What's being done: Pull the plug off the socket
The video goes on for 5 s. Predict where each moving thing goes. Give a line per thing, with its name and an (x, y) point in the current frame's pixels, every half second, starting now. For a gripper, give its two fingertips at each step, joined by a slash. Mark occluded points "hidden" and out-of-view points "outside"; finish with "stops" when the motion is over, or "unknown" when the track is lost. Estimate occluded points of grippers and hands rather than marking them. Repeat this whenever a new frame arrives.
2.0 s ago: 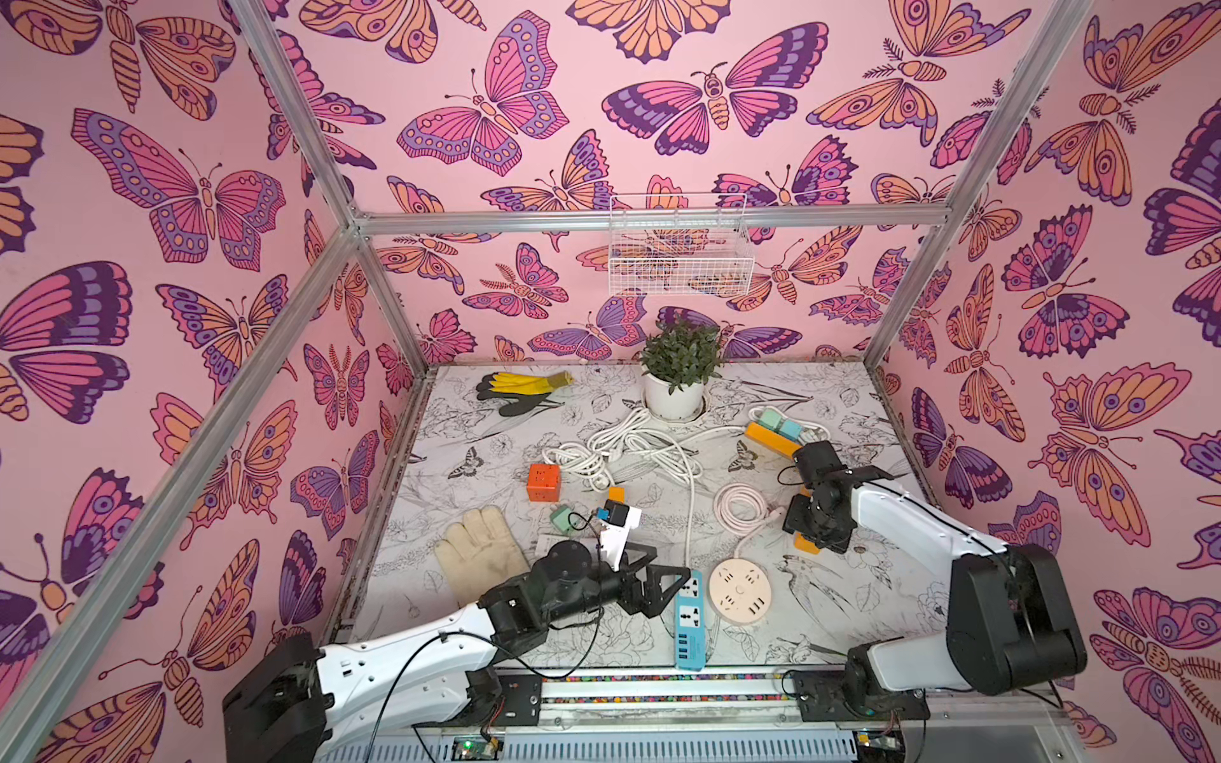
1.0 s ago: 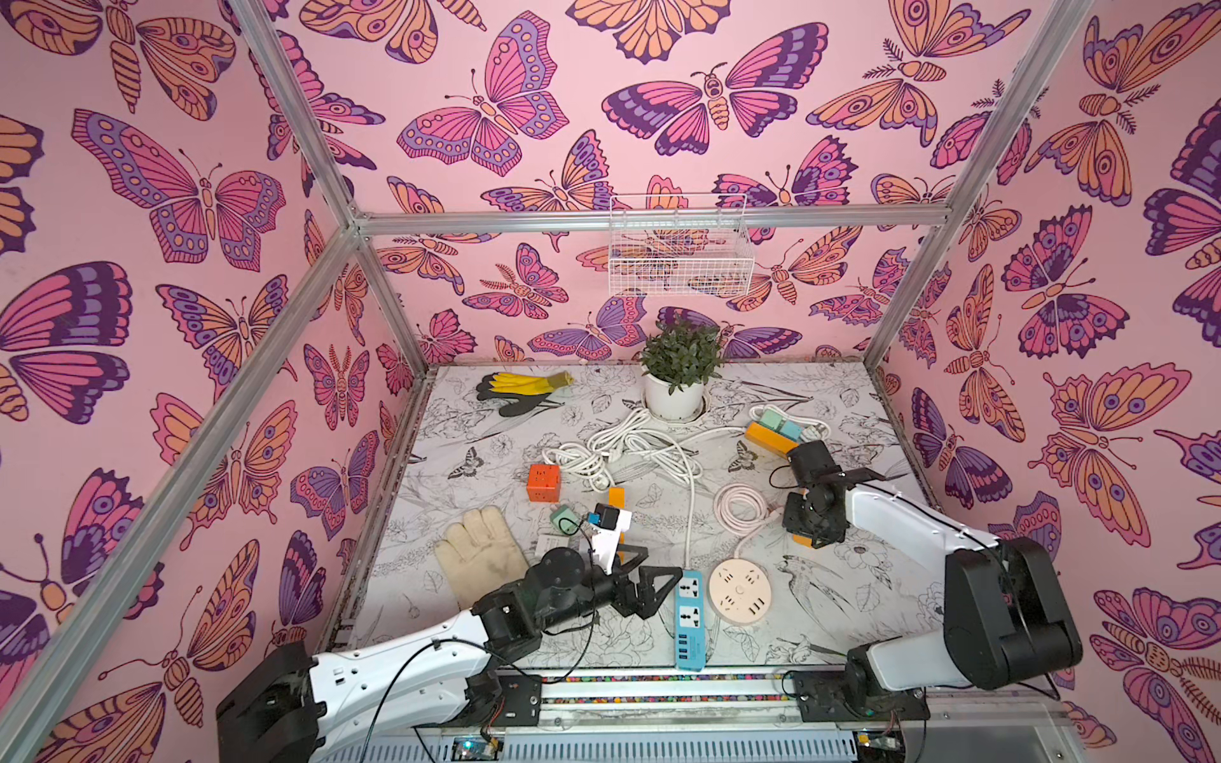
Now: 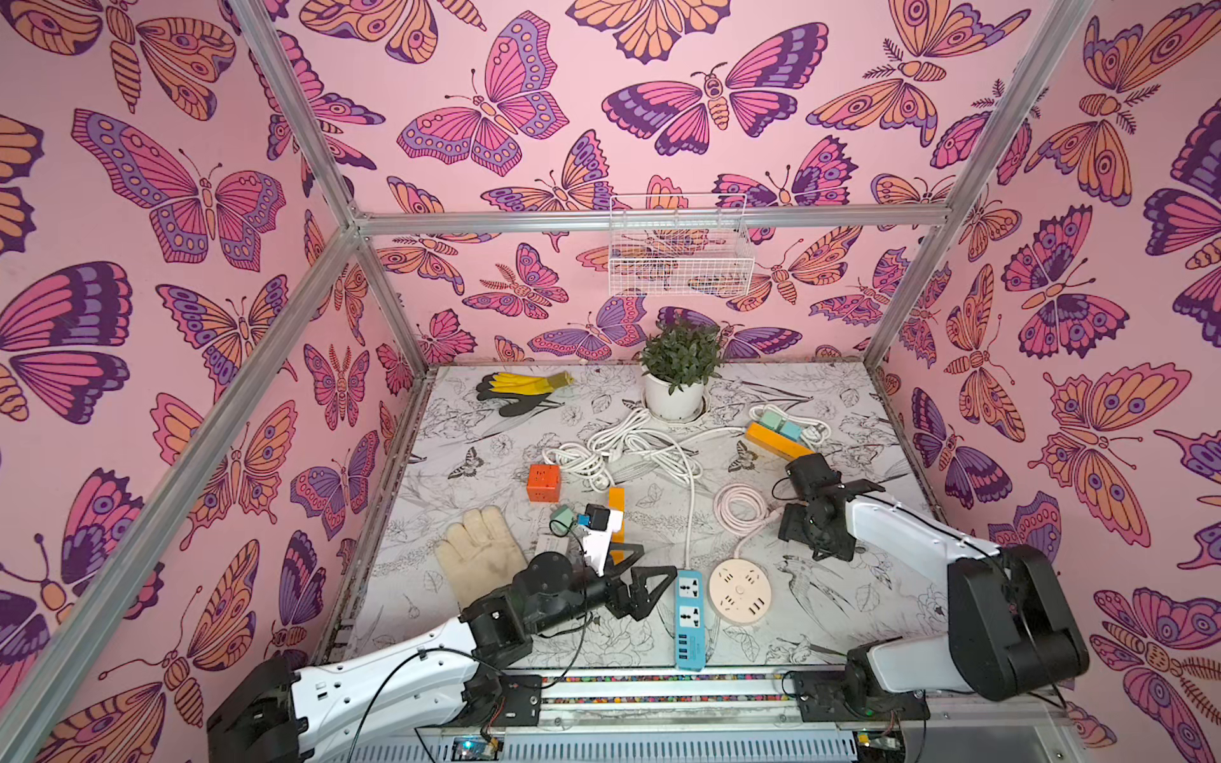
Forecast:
orange power strip with teal plugs: (780, 439) (776, 439) (746, 456) (733, 464) (733, 464) (733, 464) (733, 464) (733, 465) stops
blue power strip: (691, 618) (691, 618) (664, 624) (639, 620) stops
round pink socket: (738, 589) (738, 589) (708, 603) (687, 605) (689, 607) hidden (689, 607) stops
robot's left gripper: (643, 549)/(675, 570) (641, 545)/(673, 567) (640, 546)/(672, 568) (638, 548)/(671, 570) (684, 566)/(726, 594) (708, 567)/(749, 593) (716, 562)/(755, 583) stops
robot's right gripper: (792, 533)/(833, 547) (788, 539)/(815, 548) (738, 578)/(766, 581) (721, 562)/(764, 562) (782, 533)/(811, 545) (767, 534)/(793, 550) (770, 528)/(795, 546) (755, 511)/(782, 533) (752, 520)/(772, 532) (756, 521)/(770, 530) (764, 529)/(777, 539)

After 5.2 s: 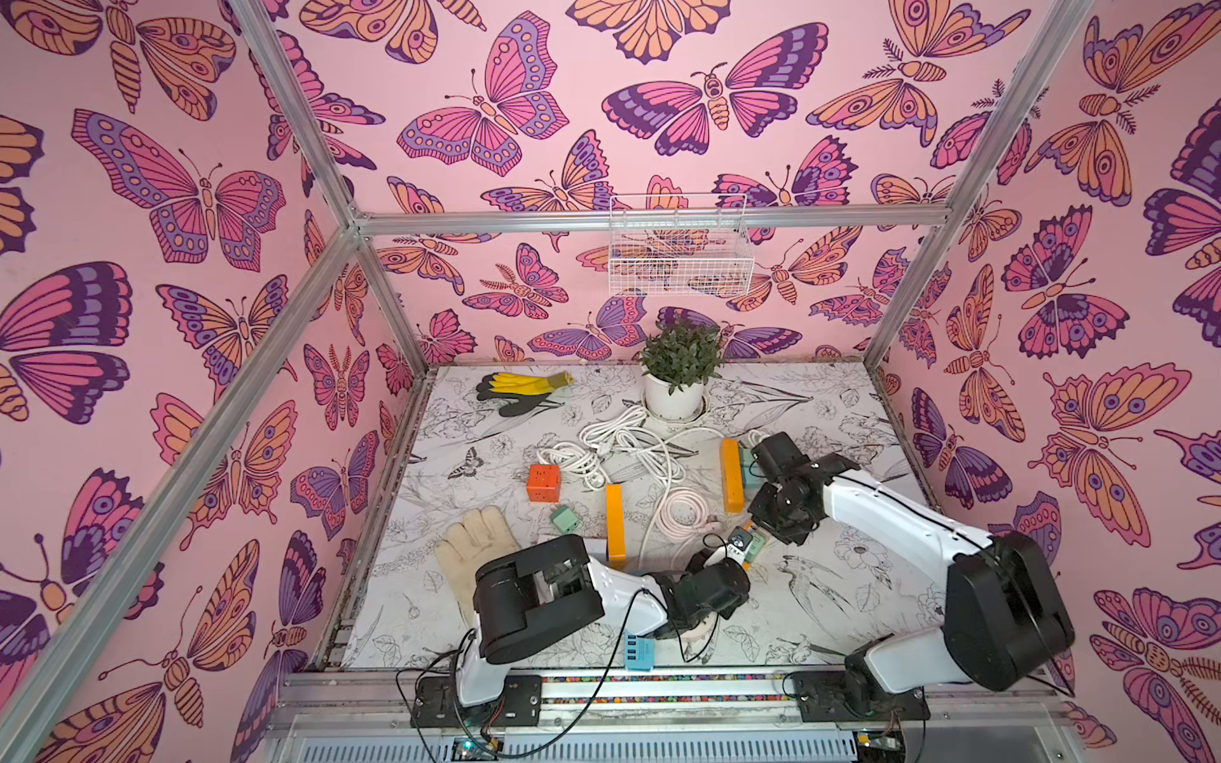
robot's left gripper: (723, 561)/(745, 579) (726, 562)/(748, 581) (730, 562)/(752, 581) (732, 561)/(754, 581) (738, 564)/(760, 585) (734, 562)/(761, 597) (731, 549)/(758, 580) (736, 552)/(757, 574) (746, 551)/(766, 573) stops
robot's right gripper: (759, 523)/(773, 532) (766, 528)/(778, 539) (773, 528)/(786, 539) (773, 525)/(786, 537) (779, 531)/(792, 543) (768, 540)/(781, 551) (765, 540)/(777, 552) (766, 538)/(777, 550) (778, 536)/(789, 550) stops

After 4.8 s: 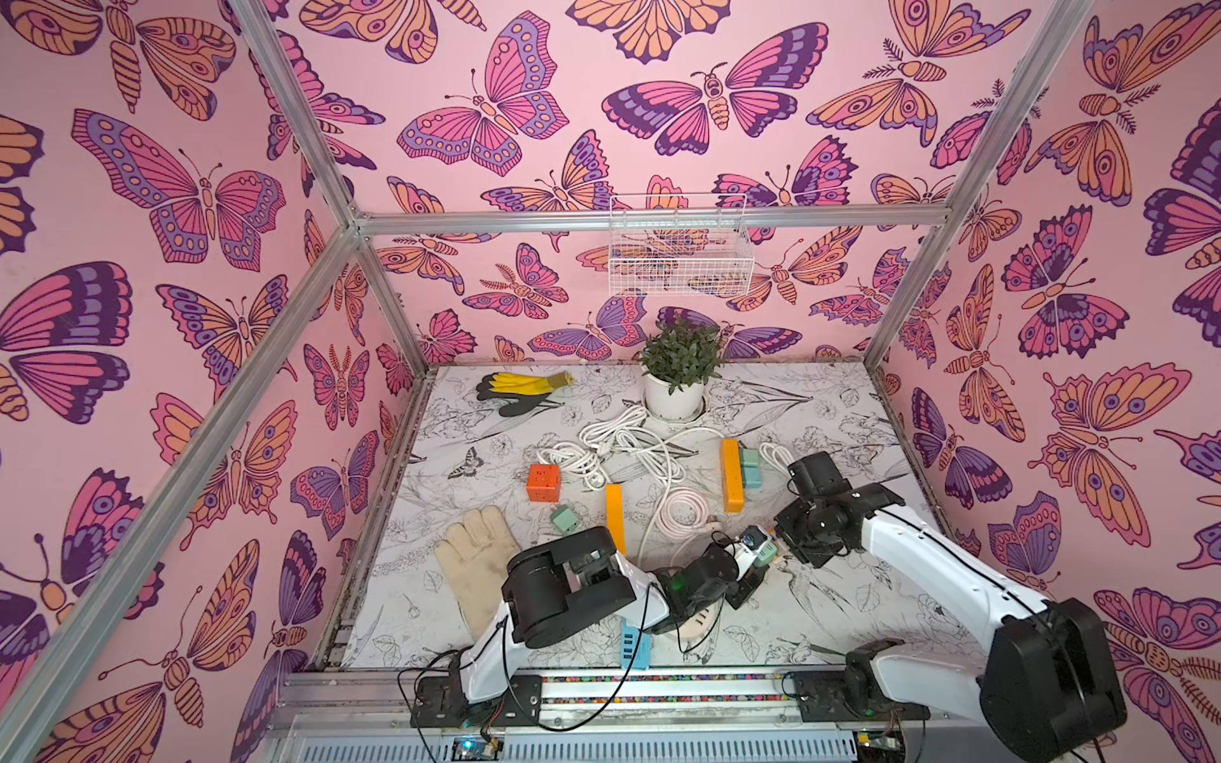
pink plug: (782, 542) (784, 542) (782, 540) (805, 540) (813, 532) (780, 507) (705, 489) (619, 492) (570, 509) (539, 513) (536, 515)
robot's left gripper: (748, 551)/(768, 572) (750, 551)/(769, 573) (751, 550)/(770, 571) (748, 550)/(770, 573) (733, 541)/(764, 580) (672, 515)/(713, 558) (598, 507)/(640, 528) (584, 512)/(624, 531) (570, 519)/(607, 538) (564, 524)/(601, 543) (602, 527)/(629, 553)
robot's right gripper: (779, 535)/(790, 549) (783, 537)/(794, 550) (780, 532)/(793, 545) (798, 535)/(810, 549) (817, 527)/(829, 539) (782, 496)/(792, 505) (704, 486)/(712, 493) (606, 495)/(616, 499) (565, 507)/(576, 510) (537, 514)/(558, 520) (639, 487)/(667, 480)

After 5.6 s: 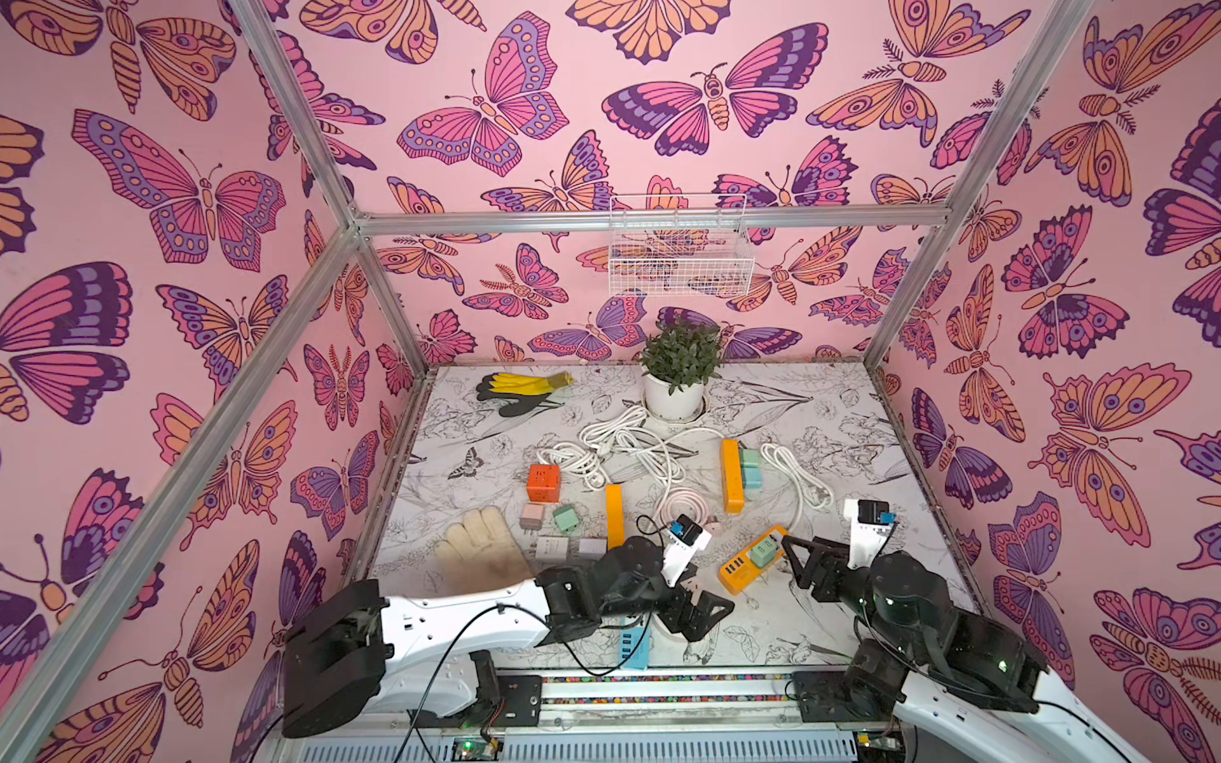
robot's left gripper: (697, 570)/(732, 606) (657, 536)/(696, 562) (653, 549)/(690, 570) (711, 568)/(737, 620) (719, 561)/(743, 608) (732, 558)/(753, 592) (735, 559)/(752, 586) (737, 557)/(753, 583) stops
robot's right gripper: (783, 538)/(811, 540) (769, 543)/(797, 552) (755, 547)/(784, 562) (768, 534)/(798, 562) (754, 531)/(776, 551) (756, 536)/(776, 554) (761, 547)/(774, 559) (764, 546)/(775, 560) (770, 552)/(779, 567) (773, 546)/(782, 561) (776, 542)/(786, 557)

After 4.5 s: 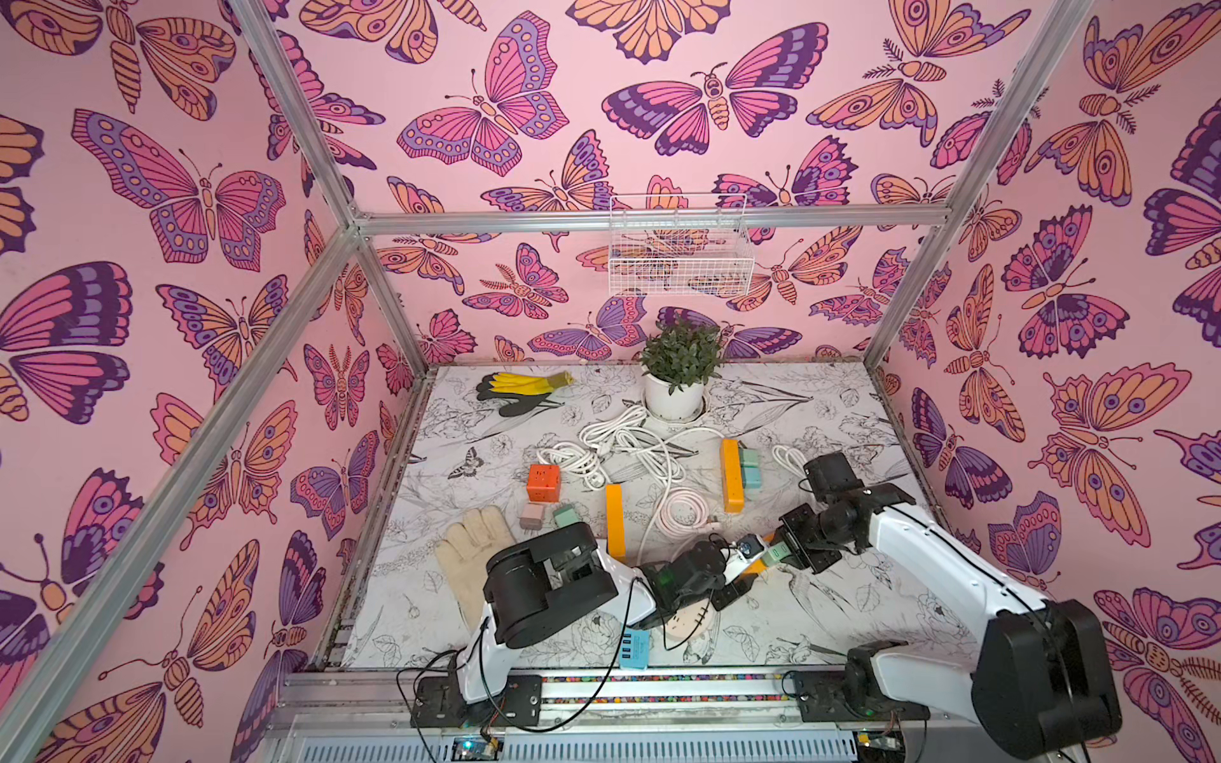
orange power strip: (761, 557) (764, 559) (766, 557) (769, 557) (774, 561) (767, 555) (752, 536) (736, 518) (732, 513) (739, 520) (737, 533)
mint green plug: (778, 551) (781, 554) (784, 551) (789, 553) (792, 561) (782, 556) (766, 541) (750, 526) (748, 523) (758, 531) (761, 540)
robot's left gripper: (740, 553)/(756, 578) (742, 552)/(758, 578) (749, 557)/(763, 582) (751, 556)/(765, 582) (758, 558)/(772, 585) (729, 555)/(755, 601) (692, 522)/(727, 559) (699, 531)/(729, 551) (708, 535)/(722, 541) (717, 540)/(730, 545) (715, 554)/(727, 558)
robot's right gripper: (773, 545)/(782, 560) (775, 542)/(785, 557) (777, 550)/(787, 565) (782, 551)/(792, 566) (788, 555)/(798, 571) (780, 547)/(791, 561) (759, 521)/(769, 527) (746, 516)/(754, 520) (748, 520)/(756, 525) (762, 522)/(770, 529) (750, 540)/(761, 547)

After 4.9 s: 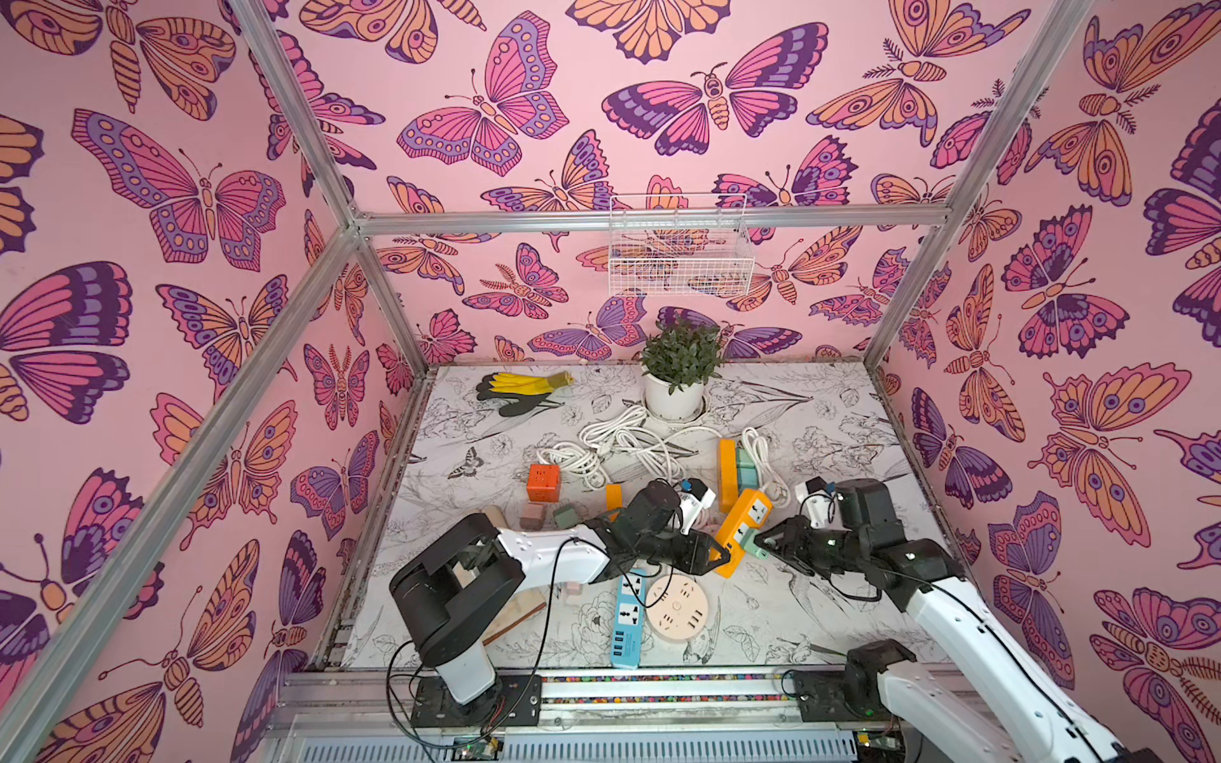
orange power strip: (740, 532) (725, 534) (767, 549) stops
mint green plug: (757, 546) (776, 519) (797, 521) (780, 521) (682, 524) (592, 507) hidden hidden hidden hidden hidden
robot's left gripper: (717, 553)/(728, 558) (705, 554)/(718, 558) (744, 571)/(757, 575) (701, 537)/(727, 551) (566, 516)/(612, 530) (526, 526)/(574, 532) (524, 530)/(571, 535) (567, 533)/(603, 541) (658, 528)/(699, 537) (705, 499)/(741, 506) (713, 491)/(743, 500)
robot's right gripper: (754, 540)/(764, 547) (774, 511)/(785, 522) (798, 516)/(809, 524) (783, 516)/(792, 523) (686, 523)/(692, 527) (588, 501)/(598, 503) (551, 520)/(569, 519) (644, 500)/(669, 489) (792, 507)/(819, 518) (795, 513)/(811, 530) (796, 513)/(811, 529)

